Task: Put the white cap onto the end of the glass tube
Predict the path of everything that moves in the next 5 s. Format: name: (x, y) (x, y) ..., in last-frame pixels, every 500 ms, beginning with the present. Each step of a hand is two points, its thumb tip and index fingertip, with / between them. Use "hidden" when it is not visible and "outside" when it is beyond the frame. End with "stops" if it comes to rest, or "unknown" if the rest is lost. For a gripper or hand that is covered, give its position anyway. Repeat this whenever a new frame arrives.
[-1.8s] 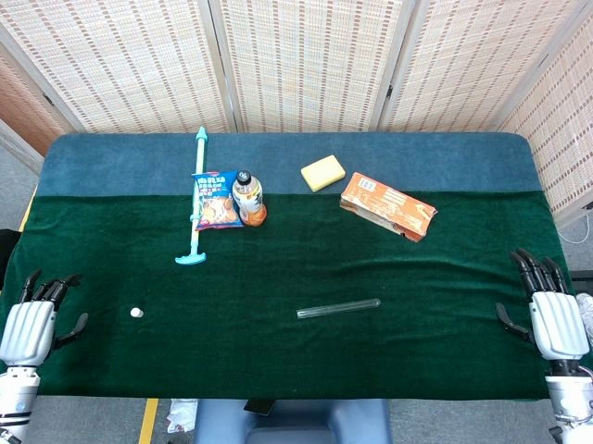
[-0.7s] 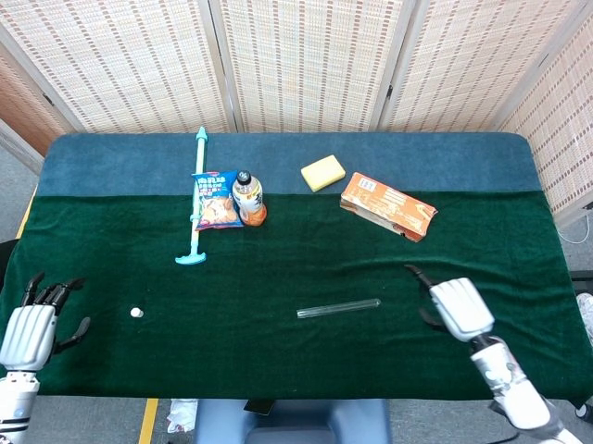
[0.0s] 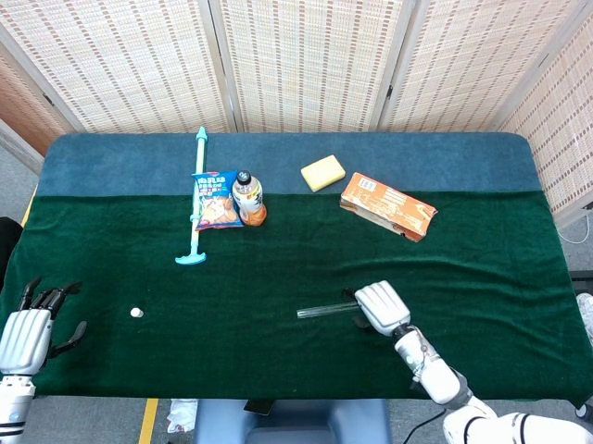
clear glass tube: (338, 308) (338, 308) (338, 308) (338, 308) (349, 295) (367, 279) (374, 277) stops
left robot hand: (84, 322)/(81, 284) (84, 323)/(80, 285) (83, 324)/(80, 286) (84, 323)/(80, 285) (96, 312)/(95, 284) (118, 306)/(122, 286) (131, 314)/(137, 296) (135, 319)/(141, 304) (137, 319)/(141, 306) (137, 318)/(141, 307) (138, 312)/(141, 300)
right robot hand: (356, 319)/(345, 292) (350, 317)/(339, 294) (345, 315)/(336, 295) (344, 313)/(335, 296) (355, 301)/(348, 284) (374, 285)/(369, 270) (381, 283)/(376, 269) (381, 285)/(375, 271) (383, 286)/(377, 272) (383, 286)/(378, 272) (378, 287)/(374, 274)

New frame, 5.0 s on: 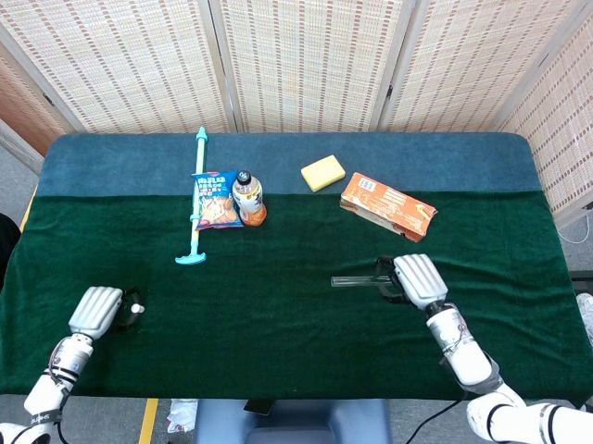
clear glass tube: (374, 280) (337, 289) (304, 295) (283, 299) (275, 300) (270, 301) (267, 301) (264, 301) (263, 301) (262, 302) (278, 294)
small white cap: (137, 309) (154, 287) (189, 289) (217, 294) (224, 295) (225, 295) (224, 295) (226, 296) (226, 296) (224, 297) (240, 297)
left robot hand: (137, 314)/(140, 302) (152, 293)/(152, 279) (186, 295)/(187, 281) (213, 300)/(216, 286) (219, 302)/(222, 287) (221, 302)/(223, 287) (221, 302)/(223, 287) (222, 302)/(224, 288) (222, 302)/(225, 288) (221, 303)/(223, 289) (208, 309)/(215, 249)
right robot hand: (381, 287)/(376, 274) (341, 294)/(337, 282) (305, 300)/(302, 288) (284, 305)/(281, 292) (277, 306)/(274, 294) (274, 306)/(270, 294) (271, 306)/(267, 294) (267, 307)/(263, 294) (264, 307)/(260, 295) (264, 307)/(260, 295) (284, 300)/(280, 288)

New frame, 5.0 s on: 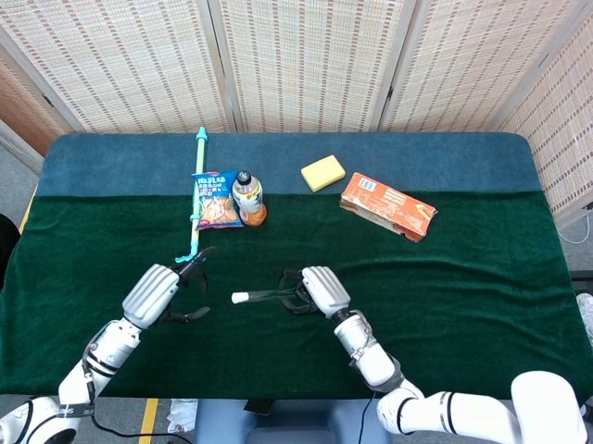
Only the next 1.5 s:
clear glass tube: (278, 294) (304, 294) (303, 288) (302, 283)
small white cap: (240, 297) (267, 302) (265, 297) (263, 292)
left robot hand: (208, 309)/(215, 249) (179, 303)/(180, 245) (151, 300)/(146, 244) (128, 297)/(120, 242)
right robot hand: (284, 300)/(280, 288) (312, 300)/(307, 283) (338, 286)/(331, 263) (359, 275)/(350, 246)

